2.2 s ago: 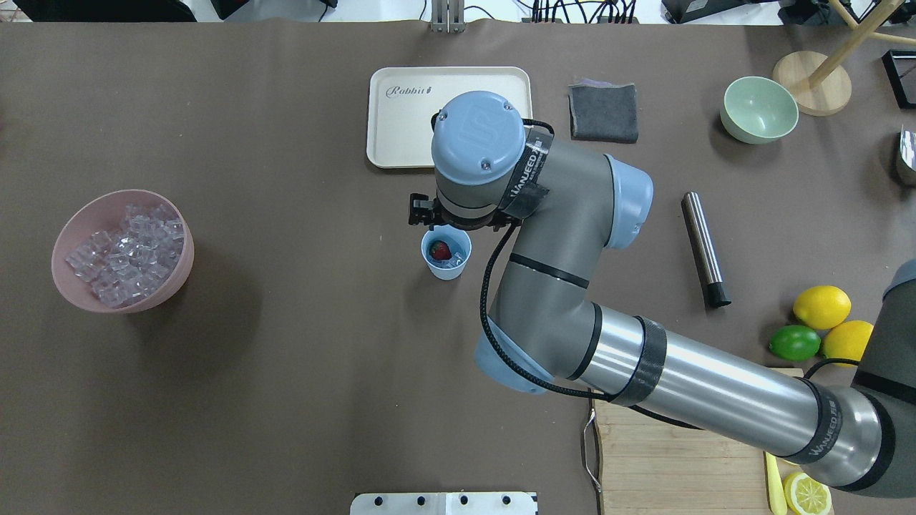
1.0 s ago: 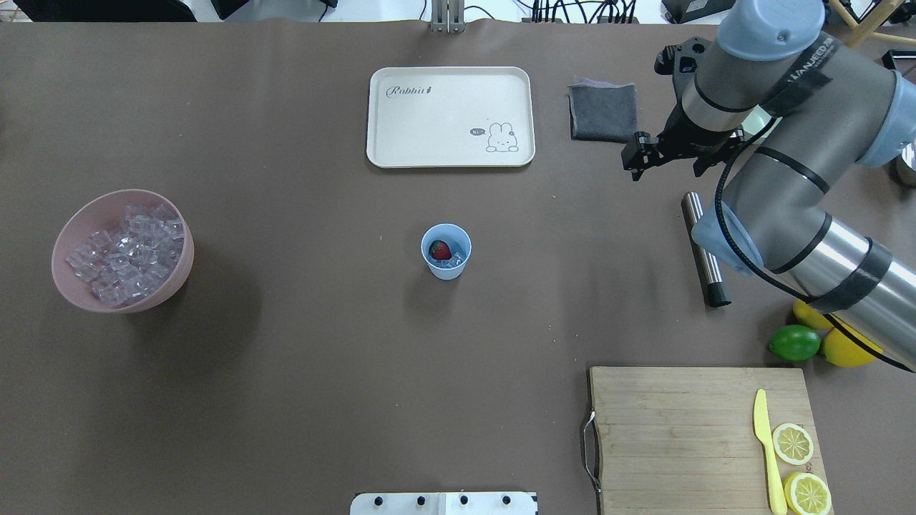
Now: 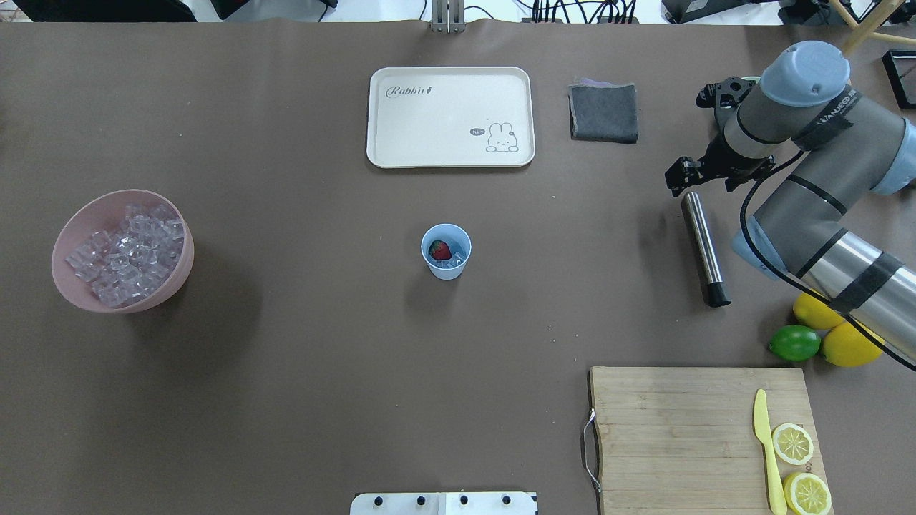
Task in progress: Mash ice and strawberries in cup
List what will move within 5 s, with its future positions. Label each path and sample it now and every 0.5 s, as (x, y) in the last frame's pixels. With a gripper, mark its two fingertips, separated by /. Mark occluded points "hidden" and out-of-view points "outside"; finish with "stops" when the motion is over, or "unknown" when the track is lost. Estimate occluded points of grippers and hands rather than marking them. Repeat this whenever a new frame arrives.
steel muddler with black tip: (706, 249) (706, 249) (706, 249) (706, 249) (706, 249) (705, 249) (691, 239) (664, 208) (625, 187) (557, 187) (492, 187)
robot's right gripper: (674, 192)/(723, 188) (673, 202)/(721, 198) (674, 210)/(720, 207) (667, 219)/(708, 218) (672, 223)/(710, 221) (675, 225)/(703, 224) (673, 217)/(688, 217) (647, 178)/(662, 177) (602, 161)/(617, 159) (514, 167)/(529, 160) (458, 168)/(470, 157)

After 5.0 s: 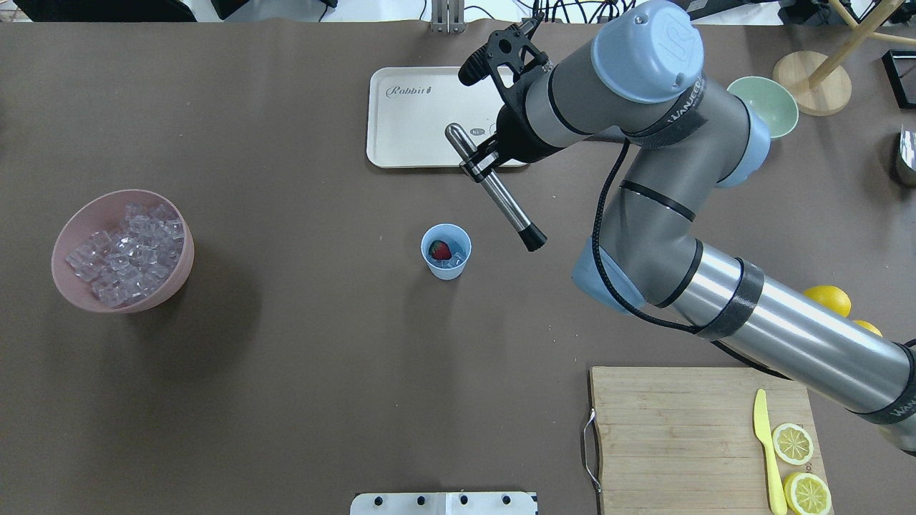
steel muddler with black tip: (495, 187) (453, 186) (419, 191) (410, 208) (407, 214) (399, 203) (390, 191) (391, 185) (405, 184) (417, 194) (419, 209)
robot's right gripper: (462, 168)/(475, 157) (416, 172)/(428, 160) (384, 171)/(395, 157) (377, 197)/(387, 184) (391, 213)/(400, 199) (374, 196)/(384, 183) (352, 165)/(364, 152) (364, 171)/(376, 158) (377, 164)/(388, 151) (397, 180)/(407, 167) (396, 201)/(406, 189)

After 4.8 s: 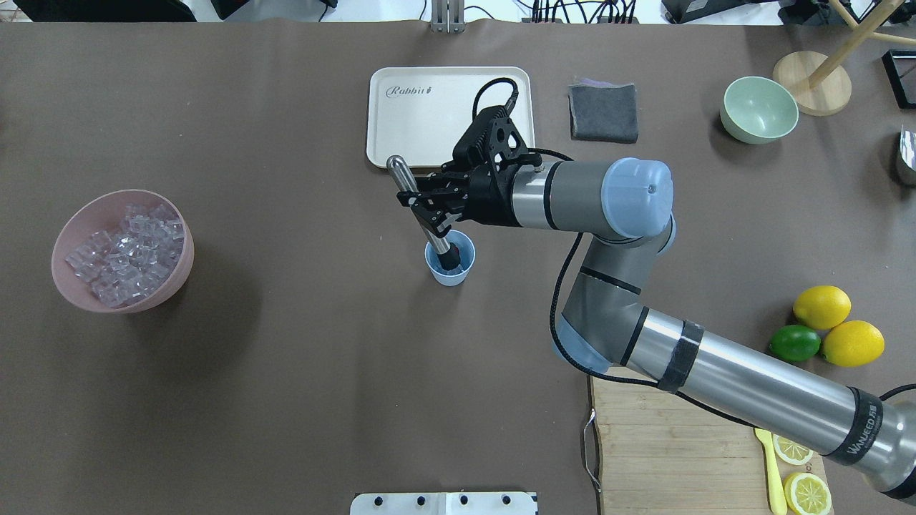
steel muddler with black tip: (424, 213) (410, 202) (430, 199) (470, 201) (557, 217) (665, 239) (708, 246) (724, 251) (736, 258) (732, 259) (728, 261)
robot's right gripper: (398, 197)/(408, 184) (389, 192)/(399, 180) (368, 164)/(382, 152) (433, 168)/(450, 163) (551, 169)/(569, 171) (654, 210)/(671, 210) (687, 218)/(703, 217) (704, 224)/(719, 222) (716, 232)/(732, 230) (715, 234)/(730, 233) (711, 237)/(726, 235)

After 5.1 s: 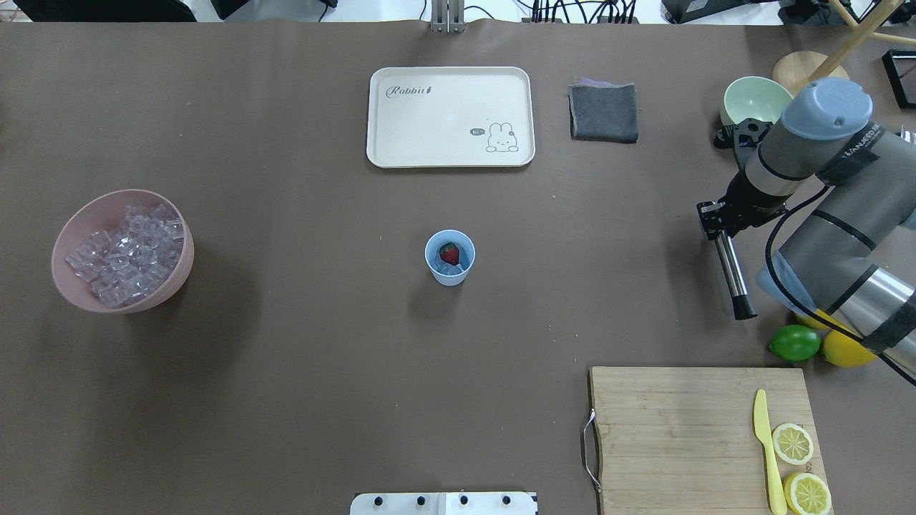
robot's right gripper: (709, 236)/(724, 235) (694, 234)/(737, 230) (689, 222)/(740, 217) (716, 181)/(768, 175) (819, 145)/(874, 133) outside outside stops

